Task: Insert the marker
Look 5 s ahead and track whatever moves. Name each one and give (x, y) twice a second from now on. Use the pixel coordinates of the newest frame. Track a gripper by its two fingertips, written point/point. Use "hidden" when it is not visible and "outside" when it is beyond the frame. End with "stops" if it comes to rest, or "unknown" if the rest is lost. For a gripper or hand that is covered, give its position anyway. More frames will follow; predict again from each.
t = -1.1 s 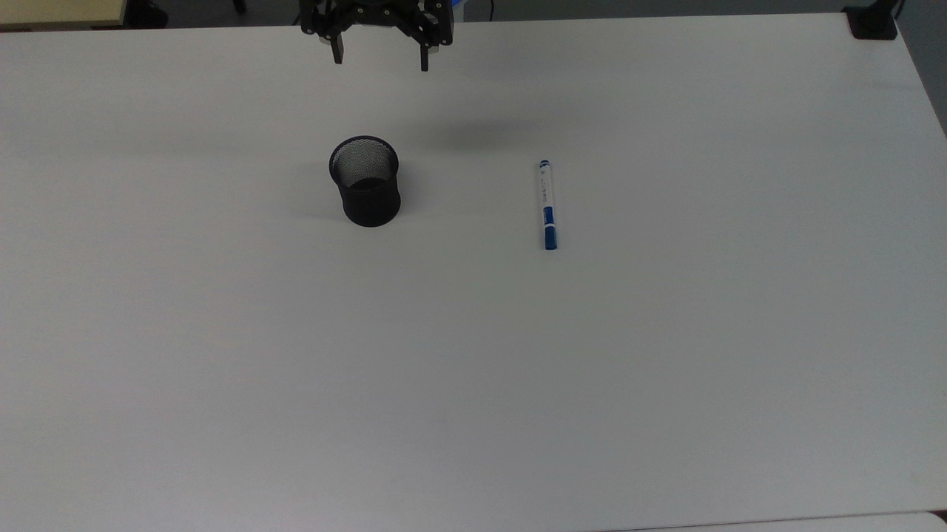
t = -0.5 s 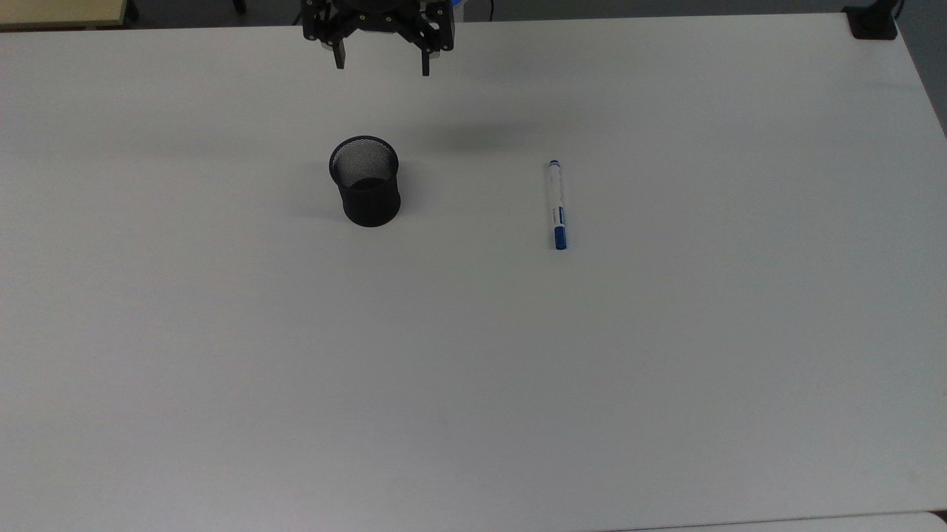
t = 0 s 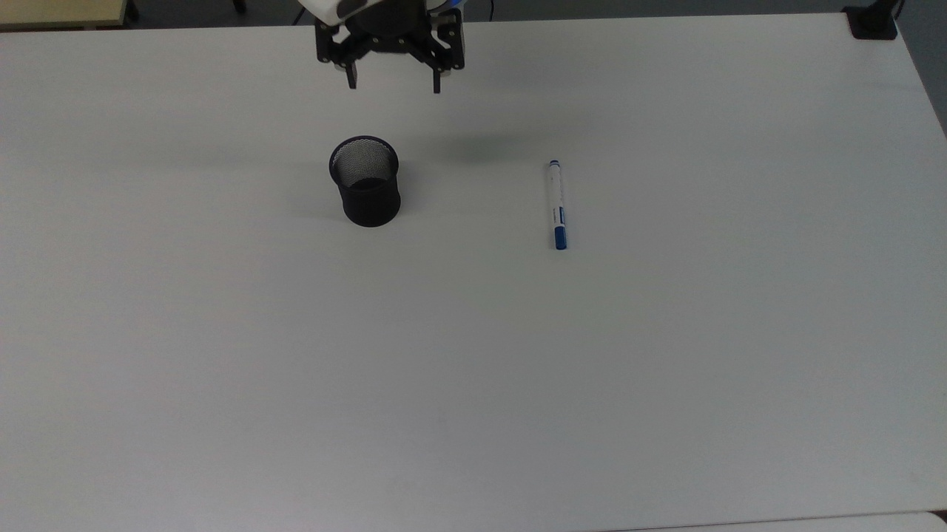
blue and white marker: (558, 204) (558, 204) (558, 204) (559, 204) (547, 209) (463, 208) (341, 182) (344, 181) (356, 176) stops
gripper: (360, 83)/(436, 87) (447, 148)/(515, 142) (516, 201)/(579, 196) (545, 225)/(587, 225) (553, 234)/(565, 234) (445, 231)/(459, 234) (308, 201)/(322, 205) (326, 198)/(339, 201) (341, 192)/(359, 196) (341, 173)/(406, 187) (404, 119)/(477, 131)

